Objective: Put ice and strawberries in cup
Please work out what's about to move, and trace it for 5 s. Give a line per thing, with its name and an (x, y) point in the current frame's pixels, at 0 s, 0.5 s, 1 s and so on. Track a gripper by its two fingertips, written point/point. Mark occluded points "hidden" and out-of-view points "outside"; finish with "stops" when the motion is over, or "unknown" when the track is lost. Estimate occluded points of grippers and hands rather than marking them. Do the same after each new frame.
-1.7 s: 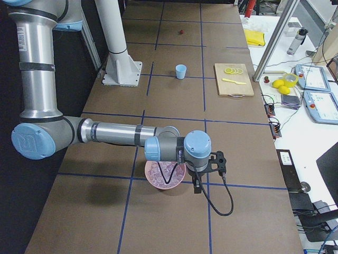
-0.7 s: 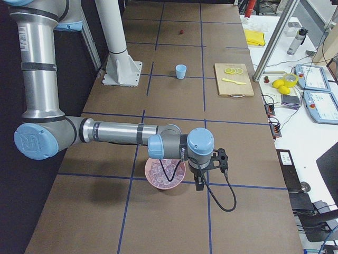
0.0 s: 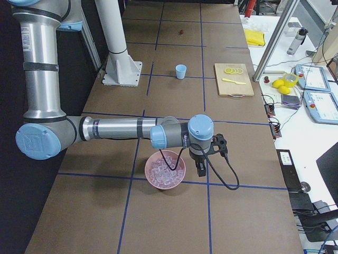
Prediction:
robot's right gripper: (196, 154)/(200, 172) (183, 154)/(188, 172) (175, 158)/(181, 174) (172, 160)/(177, 174) (172, 163)/(176, 174) (171, 164)/(175, 175) (170, 166)/(174, 176) (169, 167)/(173, 177) (169, 168)/(173, 177) (169, 168)/(173, 176) (171, 169)/(173, 173)

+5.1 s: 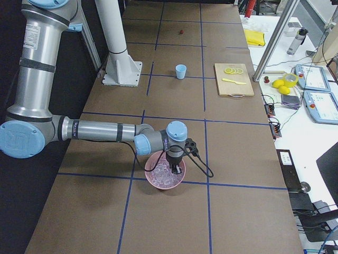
clear ice cube: (178, 173) (187, 144) (195, 116) (204, 87) (193, 72) (184, 62) (182, 62) hidden hidden hidden hidden
robot's right gripper: (172, 168)/(173, 172) (181, 150)/(183, 153) (199, 116)/(201, 120) (200, 86)/(202, 89) (187, 66)/(187, 68) (184, 59)/(184, 62) (181, 61)/(182, 63) (181, 62)/(181, 64) (180, 61)/(181, 66) (185, 59)/(185, 66) (190, 68)/(192, 77)

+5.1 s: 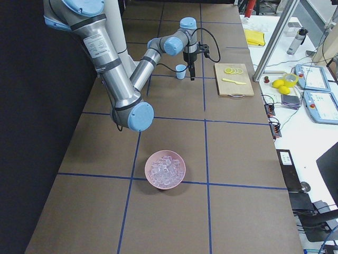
robot's right gripper: (190, 71)/(192, 80) (191, 89)/(195, 99) (184, 113)/(191, 125) (170, 137)/(177, 150) (163, 150)/(168, 161) (159, 157)/(162, 166) (158, 161)/(162, 170) stops

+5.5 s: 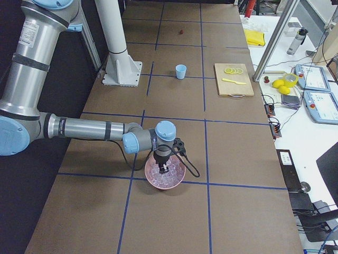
clear ice cube: (164, 175) (164, 175) (164, 174) (166, 167) (168, 161) (187, 127) (197, 91) (193, 72) (184, 62) (183, 64) (182, 66)
robot's right gripper: (158, 163)/(161, 172) (158, 164)/(161, 172) (157, 165)/(160, 173) (158, 167)/(160, 172) (162, 157)/(163, 161) (179, 126)/(181, 130) (196, 86)/(198, 89) (190, 65)/(190, 68) (183, 60)/(183, 62) (181, 63)/(181, 65) (180, 64)/(181, 66)

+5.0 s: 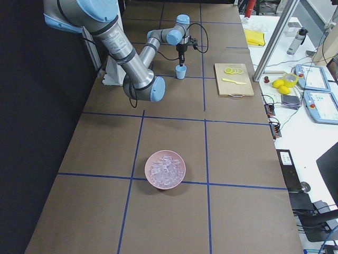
robot's right gripper: (180, 64)/(181, 66) (180, 60)/(182, 67) (187, 63)/(189, 72) (194, 75)/(197, 85) (192, 98)/(198, 110) (180, 122)/(186, 136) (171, 144)/(177, 159) (168, 158)/(174, 173) (167, 166)/(172, 178) (166, 169)/(170, 181) (164, 169)/(168, 180)

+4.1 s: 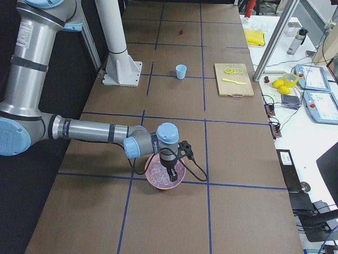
clear ice cube: (170, 182) (170, 182) (170, 182) (170, 181) (170, 180) (171, 178) (178, 142) (186, 107) (193, 72) (188, 68) (183, 63)
robot's right gripper: (167, 167)/(172, 179) (165, 169)/(170, 181) (163, 170)/(168, 180) (162, 172)/(166, 181) (163, 172)/(166, 181) (165, 172)/(167, 176) (179, 143)/(181, 146) (196, 98)/(198, 100) (191, 72)/(192, 74) (185, 62)/(186, 64) (182, 62)/(182, 64)

